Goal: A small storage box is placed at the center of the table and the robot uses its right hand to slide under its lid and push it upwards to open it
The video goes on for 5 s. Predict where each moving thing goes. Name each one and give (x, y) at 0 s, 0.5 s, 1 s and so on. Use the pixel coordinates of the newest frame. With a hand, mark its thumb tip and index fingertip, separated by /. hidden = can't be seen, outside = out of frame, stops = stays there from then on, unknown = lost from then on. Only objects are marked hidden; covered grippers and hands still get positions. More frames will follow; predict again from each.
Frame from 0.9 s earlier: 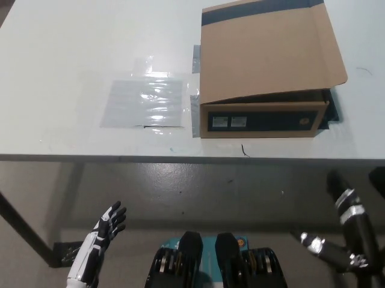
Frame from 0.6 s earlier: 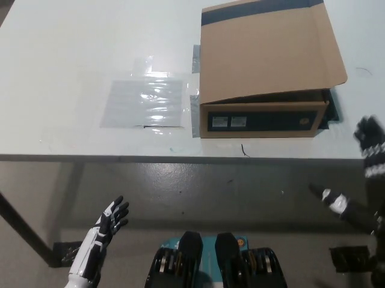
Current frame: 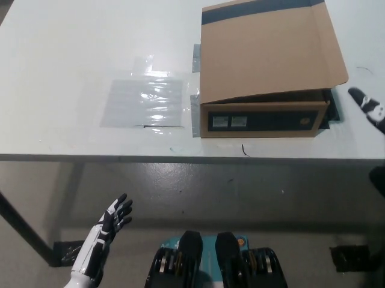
brown cardboard box lid: (268, 49) (268, 49) (268, 49) (268, 49) (268, 49) (268, 49) (268, 49) (268, 48) (267, 41) (263, 31) (257, 23)
right robot hand: (350, 90)/(384, 48) (351, 56)/(384, 29) (366, 47)/(375, 40) (367, 44)/(366, 41) (358, 49)/(353, 49) (354, 51)/(348, 52) (352, 51)/(347, 51) (339, 57)/(344, 51) (339, 49)/(344, 38) (332, 28)/(336, 13) (301, 18)/(312, 3)

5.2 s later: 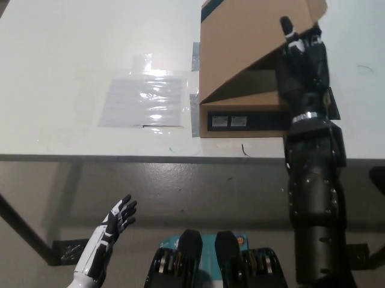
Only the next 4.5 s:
brown cardboard box lid: (254, 21) (211, 12) (160, 24) (134, 40) (133, 44) (133, 40) (132, 41) (131, 43) (135, 43) (134, 43)
left robot hand: (130, 195)/(136, 202) (132, 193)/(138, 200) (134, 189)/(140, 197) (136, 183)/(142, 191) (137, 181)/(143, 189) (138, 183)/(143, 190) (137, 183)/(142, 190) (135, 182)/(141, 190) stops
right robot hand: (284, 18)/(299, 5) (219, 0)/(236, 0) (132, 19)/(159, 3) (114, 55)/(146, 18) (132, 46)/(163, 17) outside outside outside (313, 218)/(361, 151) (301, 235)/(340, 175)

